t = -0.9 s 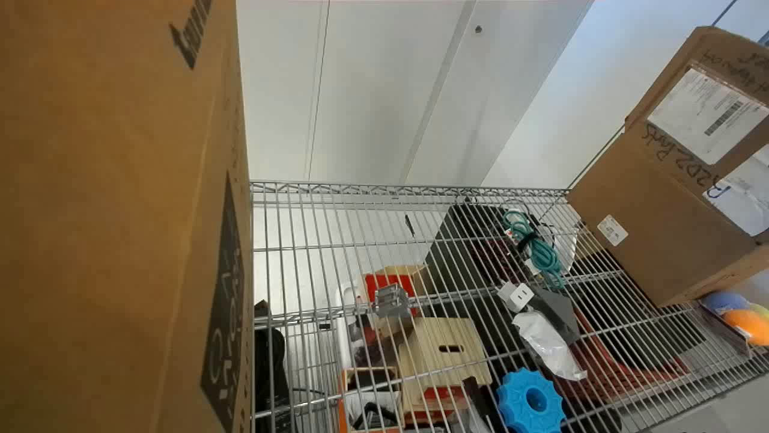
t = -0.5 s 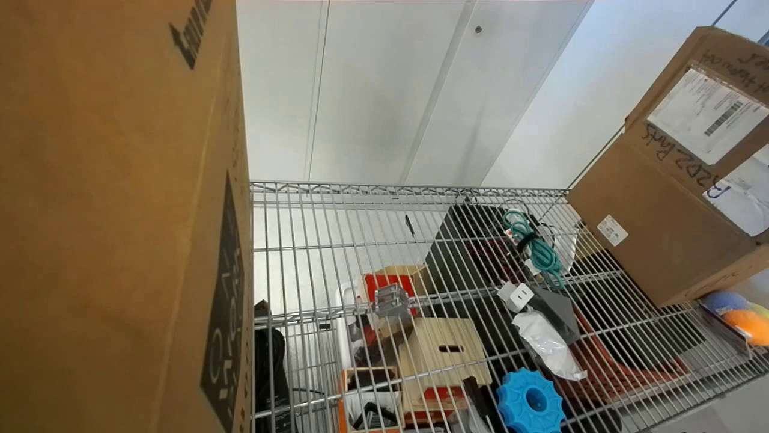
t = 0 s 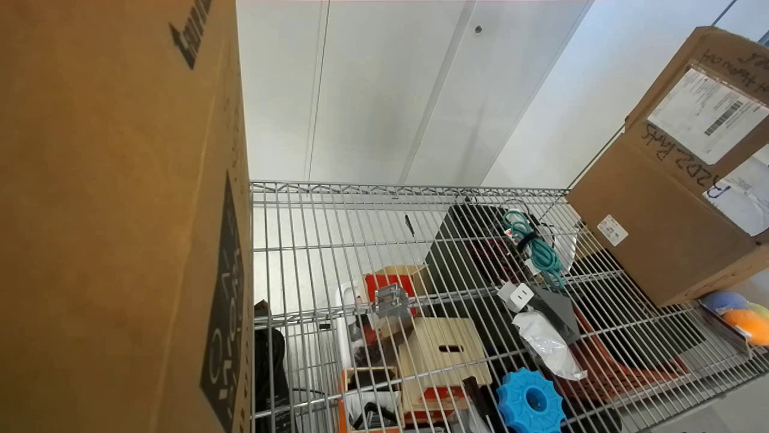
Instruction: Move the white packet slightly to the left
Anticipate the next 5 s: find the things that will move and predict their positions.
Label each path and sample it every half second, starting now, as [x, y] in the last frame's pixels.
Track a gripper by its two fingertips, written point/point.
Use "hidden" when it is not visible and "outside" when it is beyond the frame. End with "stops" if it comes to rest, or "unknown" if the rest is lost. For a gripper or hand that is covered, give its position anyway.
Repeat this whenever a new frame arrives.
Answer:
gripper: outside outside outside outside outside outside [731, 253]/[692, 283] [699, 248]/[663, 278] [671, 259]/[640, 291] [614, 301]/[581, 334] [587, 323]/[553, 352]

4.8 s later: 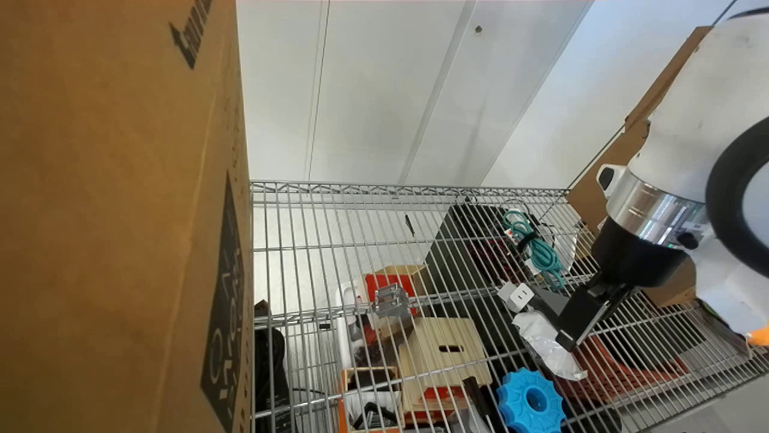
white packet: [549, 345] [549, 345] [549, 345] [550, 347] [552, 340] [540, 317] [523, 278] [472, 259] [415, 251] [399, 265] [383, 279]
gripper: [599, 314]/[565, 343] [576, 332]/[543, 360] [570, 329]/[537, 354] [556, 333]/[524, 356] [548, 334]/[530, 347] [536, 317]/[526, 325] [521, 279]/[512, 288] [474, 248]/[467, 259] [404, 248]/[399, 262] [377, 260]/[371, 279] [384, 226]/[373, 268]

